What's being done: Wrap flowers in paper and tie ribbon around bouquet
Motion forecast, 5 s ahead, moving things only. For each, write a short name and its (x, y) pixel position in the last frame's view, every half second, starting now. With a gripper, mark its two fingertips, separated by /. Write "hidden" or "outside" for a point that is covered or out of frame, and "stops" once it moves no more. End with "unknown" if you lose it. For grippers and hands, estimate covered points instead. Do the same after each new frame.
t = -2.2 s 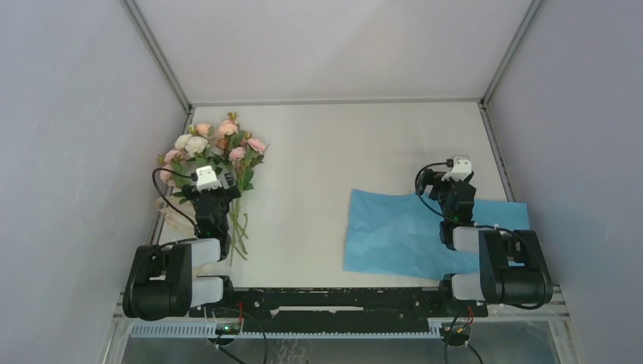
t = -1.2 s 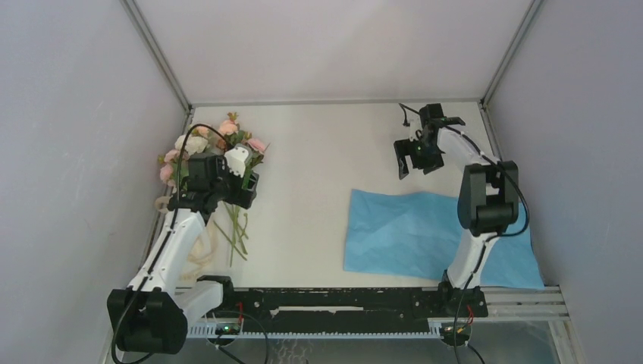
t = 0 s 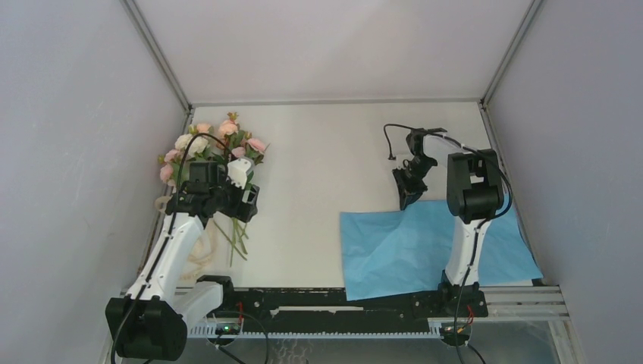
blue wrapping paper: (435, 247) (428, 239) (422, 231) (422, 231) (422, 231) (427, 231) (432, 228) (420, 215) (397, 217) stops
robot's left gripper: (235, 200)/(256, 211) (230, 196)/(252, 207) (226, 187)/(249, 198) (234, 189)/(255, 199) (234, 191)/(255, 201) (235, 192)/(256, 201) (234, 191)/(255, 201) (231, 191)/(253, 201) (240, 191)/(256, 196) (292, 203)/(307, 204) (306, 223)/(320, 221)
robot's right gripper: (402, 210)/(402, 210) (385, 168)/(385, 168) (364, 150)/(366, 149) (333, 225)/(349, 213) (320, 229)/(335, 217) (327, 226)/(339, 215) (345, 214)/(345, 214) (329, 177)/(329, 177) (289, 207)/(289, 207) (347, 187)/(347, 187) (397, 223)/(404, 225)

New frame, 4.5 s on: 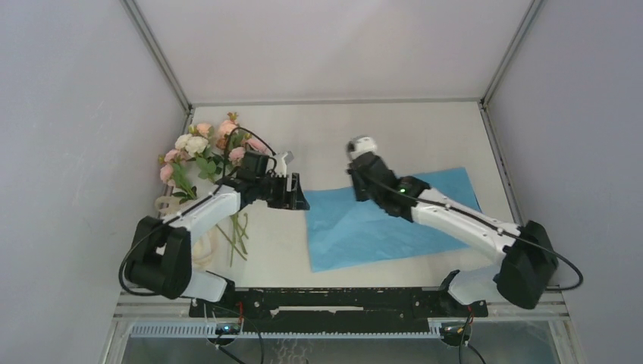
blue wrapping paper: (394, 217) (396, 217) (399, 215) (405, 215) (378, 173) (311, 120) (299, 174) (298, 199) (289, 198) (271, 196) (296, 184)
robot's left gripper: (293, 206)/(308, 207) (306, 223)/(320, 220) (324, 220)/(334, 219) (342, 220)/(345, 220) (320, 170)/(320, 170) (278, 115)/(278, 115) (330, 248)/(328, 254) (298, 216)/(298, 247) (210, 182)/(239, 193) (191, 202)/(219, 202) (194, 194)/(222, 194)
robot's right gripper: (353, 187)/(355, 187) (396, 223)/(404, 225) (388, 219)/(396, 221) (387, 219)/(394, 221) (396, 197)/(404, 200) (417, 166)/(427, 169) (432, 158)/(442, 162) (373, 182)/(391, 186) (342, 186)/(358, 191) (331, 189)/(341, 194) (352, 184)/(352, 184)

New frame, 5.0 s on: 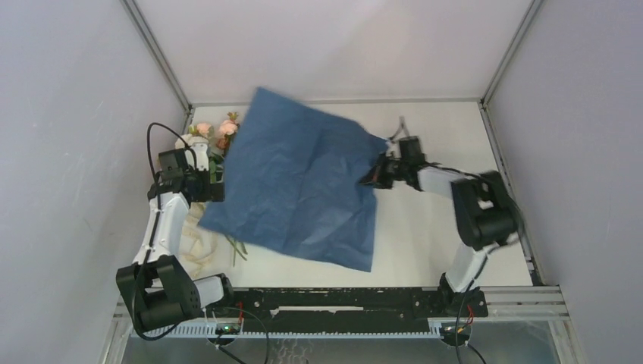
blue wrapping paper: (298, 183) (341, 180) (360, 179) stops
pink rose stem: (241, 185) (241, 185) (241, 185) (241, 185) (241, 185) (235, 154) (232, 128) (274, 132) (346, 139) (371, 141) (374, 142)
white rose stem: (208, 172) (208, 172) (208, 172) (208, 172) (208, 172) (208, 172) (208, 172) (208, 172) (208, 172) (207, 160) (206, 142)
robot's left gripper: (196, 194)/(224, 194) (207, 187)/(234, 189) (205, 189)/(232, 192) (236, 194)/(244, 196) (239, 197)/(244, 198) (223, 176)/(223, 176) (240, 152)/(240, 152) (241, 158)/(253, 153) (208, 186)/(225, 177) (220, 194)/(225, 191) (223, 193)/(223, 193)
robot's right gripper: (360, 182)/(360, 182) (405, 195)/(405, 195) (423, 183)/(434, 191) (439, 166)/(449, 171) (430, 167)/(441, 172) (400, 162)/(411, 163) (252, 174)/(265, 164) (247, 182)/(247, 182) (360, 161)/(360, 161) (363, 168)/(373, 168) (360, 160)/(370, 159)

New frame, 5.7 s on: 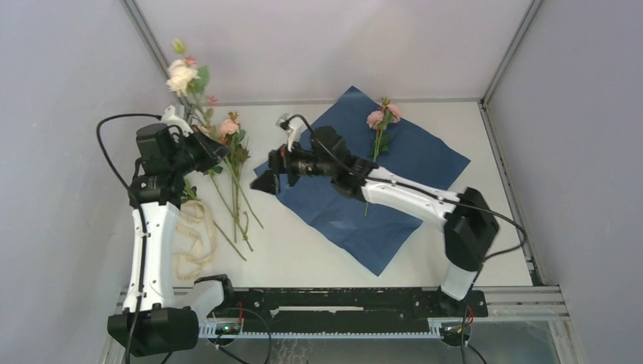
white rose stem: (205, 120) (220, 128) (303, 124) (330, 129) (357, 134) (369, 136) stops
peach double rose stem: (217, 174) (217, 174) (210, 157) (198, 127) (185, 98) (212, 89) (265, 101) (309, 121) (348, 139) stops
peach rose stem: (232, 161) (232, 161) (234, 161) (237, 161) (240, 161) (241, 161) (241, 161) (241, 161) (241, 161) (240, 158) (226, 133)
robot's left gripper: (229, 148)/(229, 148) (226, 162)/(247, 150) (207, 190)/(227, 176) (220, 185)/(220, 185) (184, 130)/(184, 130) (254, 132)/(254, 132) (241, 143)/(262, 136) (245, 177)/(251, 175) (247, 186)/(253, 183) (250, 182)/(250, 182) (237, 148)/(237, 148)
robot's right gripper: (253, 183)/(267, 170) (240, 181)/(240, 181) (359, 159)/(363, 159) (359, 166)/(373, 165) (331, 164)/(344, 160) (254, 178)/(267, 163) (282, 168)/(282, 168) (355, 175)/(365, 173) (353, 173)/(365, 172) (350, 170)/(362, 168) (294, 192)/(305, 183)

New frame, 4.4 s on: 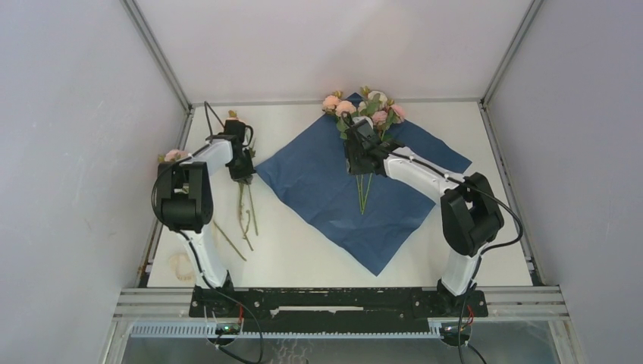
peach rose stem: (242, 161) (224, 133) (243, 137) (282, 132) (355, 118) (359, 134) stops
rust-coloured bud stem: (243, 184) (245, 182) (245, 182) (245, 182) (244, 182) (240, 174) (257, 143) (264, 145) (265, 143) (313, 136) (358, 139)
robot's left gripper: (249, 183)/(249, 183) (239, 155)/(239, 155) (262, 163)/(262, 163) (253, 176)/(271, 166) (240, 192)/(254, 190) (228, 171)/(228, 171) (265, 150)/(265, 150) (269, 154)/(269, 154) (271, 152)/(271, 152) (259, 159)/(277, 148) (260, 193)/(279, 178)
robot's right gripper: (351, 170)/(362, 169) (310, 186)/(321, 179) (252, 182)/(267, 175) (288, 182)/(288, 182) (359, 162)/(362, 161) (342, 172)/(357, 167) (245, 165)/(267, 152) (257, 174)/(279, 163) (272, 179)/(295, 167) (304, 173)/(304, 173) (355, 165)/(363, 165)

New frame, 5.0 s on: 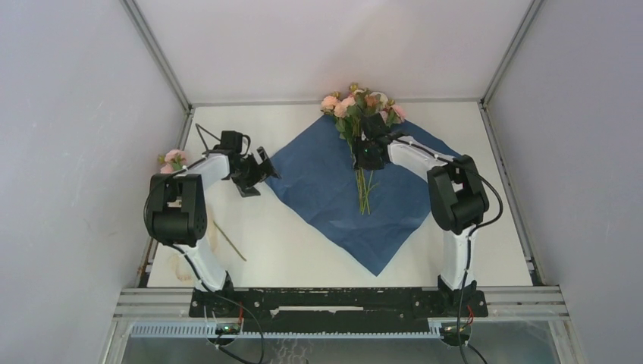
blue wrapping paper: (361, 179) (361, 179) (351, 188) stops
pink rose stem: (379, 143) (379, 143) (369, 150) stops
white rose stem: (369, 136) (369, 136) (358, 143) stops
peach double rose stem: (348, 139) (348, 139) (336, 146) stops
peach rose stem: (359, 134) (359, 134) (348, 141) stops
rust-coloured bud stem: (363, 140) (363, 141) (352, 148) stops
pink rose stem: (192, 195) (192, 195) (192, 195) (192, 195) (193, 188) (196, 170) (222, 98) (272, 118) (284, 125) (291, 129) (298, 129)
cream ribbon: (188, 237) (188, 237) (188, 237) (188, 237) (188, 234) (190, 224) (192, 217) stops
robot's left gripper: (261, 193)/(280, 179) (275, 187)/(275, 187) (260, 198)/(260, 198) (199, 174)/(216, 158) (178, 194)/(193, 181) (183, 160)/(183, 160) (212, 80)/(212, 80) (276, 103)/(276, 103) (285, 107)/(285, 107) (295, 112)/(295, 112) (298, 120)/(305, 118)
robot's right gripper: (355, 169)/(368, 168) (384, 153)/(405, 157) (383, 160)/(403, 164) (380, 156)/(401, 160) (378, 157)/(398, 160) (379, 155)/(399, 157) (308, 159)/(323, 144) (269, 165)/(281, 156) (302, 145)/(315, 142) (281, 148)/(299, 141) (307, 152)/(307, 152)

